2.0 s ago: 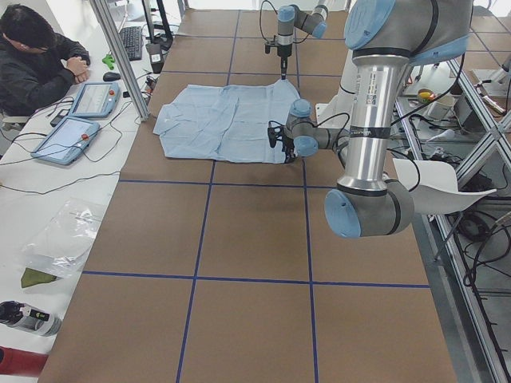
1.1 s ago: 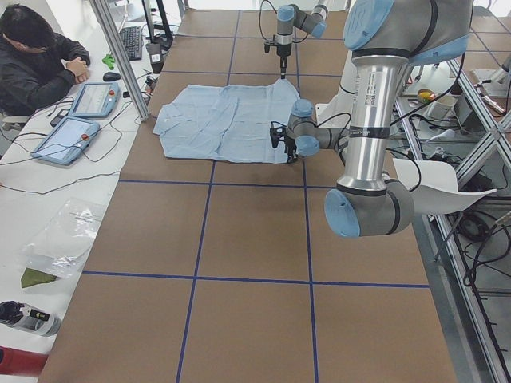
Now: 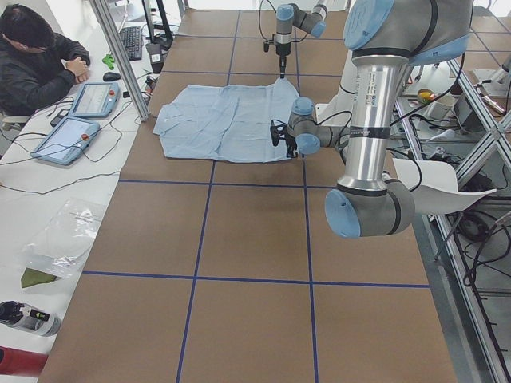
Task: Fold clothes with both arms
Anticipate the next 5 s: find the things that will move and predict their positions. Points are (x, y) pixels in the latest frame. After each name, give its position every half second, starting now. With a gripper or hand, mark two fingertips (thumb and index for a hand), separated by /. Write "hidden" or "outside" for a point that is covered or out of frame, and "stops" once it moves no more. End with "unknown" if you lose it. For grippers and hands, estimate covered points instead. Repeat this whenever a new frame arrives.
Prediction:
light blue shirt: (229, 122) (227, 122) (225, 122) (222, 121) (219, 121) (212, 121) (207, 119) (202, 117) (201, 118) stops
robot's left gripper: (288, 157)/(288, 157) (285, 156)/(285, 156) (276, 154)/(276, 154) (272, 152)/(272, 152) (268, 148)/(268, 148) (246, 140)/(246, 140) (228, 131)/(228, 131) (199, 136)/(199, 136) (180, 140)/(180, 140) (174, 145)/(174, 145) (175, 145)/(175, 145)
robot's right gripper: (283, 78)/(283, 78) (281, 76)/(281, 76) (277, 71)/(277, 71) (273, 67)/(273, 67) (268, 64)/(268, 64) (254, 60)/(254, 60) (239, 53)/(239, 53) (216, 51)/(216, 51) (202, 58)/(202, 58) (200, 64)/(200, 64) (202, 68)/(202, 68)

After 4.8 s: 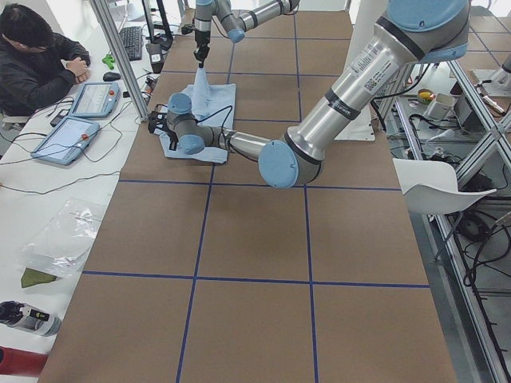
light blue shirt: (199, 121) (199, 122) (199, 123) (199, 123) (199, 123) (199, 123) (199, 123) (201, 122) (203, 121) (222, 113) (246, 104)
robot's left gripper: (174, 146)/(174, 146) (175, 149)/(176, 142) (175, 157)/(178, 139) (176, 152)/(180, 134) (178, 150)/(181, 131) (179, 151)/(181, 132) (179, 152)/(182, 134) (179, 153)/(182, 135) (180, 151)/(182, 133) (182, 148)/(185, 129) (183, 147)/(186, 129)
robot's right gripper: (202, 68)/(202, 68) (202, 68)/(202, 68) (199, 70)/(205, 66) (214, 79)/(220, 74) (227, 83)/(233, 77) (228, 86)/(233, 80) (228, 88)/(232, 83) (231, 88)/(232, 88) (235, 85)/(235, 85) (252, 75)/(252, 75) (286, 66)/(286, 66)

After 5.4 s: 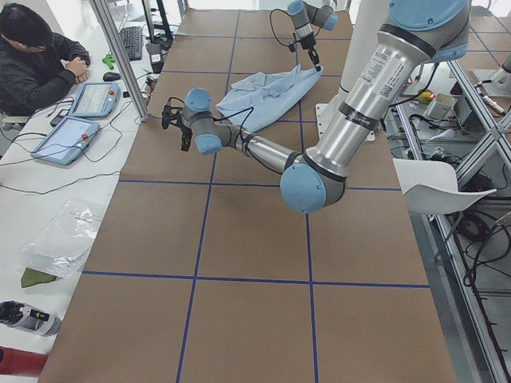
light blue shirt: (265, 97) (269, 96) (273, 96) (274, 96) (274, 97) (274, 97) (273, 97) (271, 97) (265, 100) (250, 108) (236, 116)
robot's left gripper: (184, 148)/(187, 129) (190, 148)/(193, 129) (224, 138)/(223, 120) (249, 130)/(245, 113) (251, 132)/(248, 117) (252, 134)/(249, 121) (253, 134)/(250, 123) (251, 127)/(251, 127) (235, 130)/(235, 130) (204, 132)/(204, 132) (183, 130)/(183, 129)
robot's right gripper: (318, 71)/(318, 71) (322, 72)/(320, 70) (293, 60)/(291, 59) (282, 53)/(281, 52) (281, 52)/(280, 52) (281, 52)/(280, 52) (280, 52)/(280, 51) (279, 52)/(279, 51) (278, 51)/(278, 51) (276, 50)/(276, 49) (273, 49)/(273, 48)

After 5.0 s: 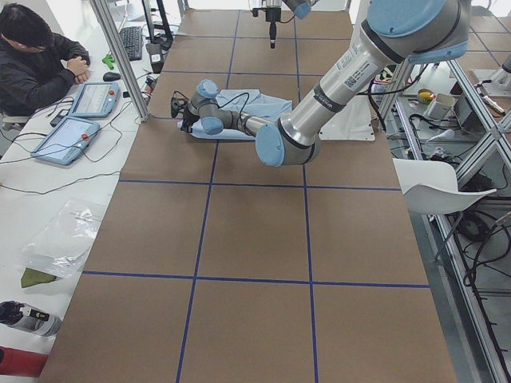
hand on the left: (84, 61)/(88, 68) (84, 61)/(88, 68) (85, 61)/(89, 69) (69, 74)/(73, 82) (48, 92)/(51, 101) (27, 110)/(29, 120) (18, 117)/(19, 126) stops
hand on the right: (86, 73)/(79, 81) (87, 73)/(79, 81) (87, 73)/(80, 81) (80, 74)/(75, 80) (70, 75)/(68, 80) (60, 77)/(62, 80) stops
robot's left gripper: (184, 130)/(184, 130) (180, 129)/(180, 128) (180, 132)/(180, 118) (193, 138)/(194, 121) (213, 139)/(213, 121) (223, 137)/(223, 119) (224, 140)/(224, 122) (227, 142)/(227, 124) stops
robot's right gripper: (273, 49)/(274, 48) (271, 49)/(272, 48) (270, 51)/(270, 50) (270, 63)/(269, 61) (269, 83)/(266, 76) (275, 105)/(269, 95) (277, 115)/(271, 104) (277, 114)/(271, 103) (278, 114)/(272, 103) (279, 115)/(273, 104) (276, 111)/(270, 100)

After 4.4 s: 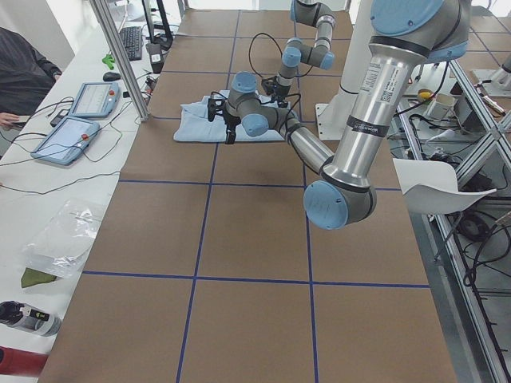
hand on the right: (56, 77)/(60, 79) (56, 77)/(60, 79) (56, 77)/(60, 79) (60, 58)/(68, 59) (65, 41)/(75, 41) (61, 64)/(67, 64) (60, 73)/(64, 73) stops
robot's right gripper: (279, 115)/(273, 104) (277, 113)/(271, 101) (274, 104)/(268, 92) (275, 99)/(269, 87) (276, 102)/(269, 91) (273, 109)/(267, 100) (274, 110)/(269, 102) (274, 109)/(270, 104) (272, 104)/(272, 104) (273, 94)/(273, 94) (272, 89)/(272, 89)

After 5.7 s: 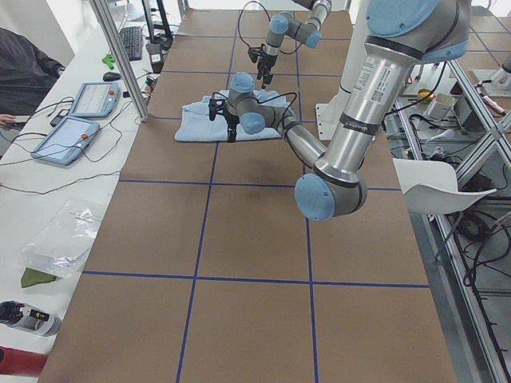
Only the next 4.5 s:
robot's right gripper: (262, 89)/(258, 80) (251, 98)/(246, 87) (245, 106)/(240, 94) (244, 107)/(239, 95) (244, 107)/(239, 95) (242, 104)/(237, 92) (237, 94)/(232, 83) (236, 90)/(230, 79) (245, 100)/(238, 89) (249, 104)/(242, 93)

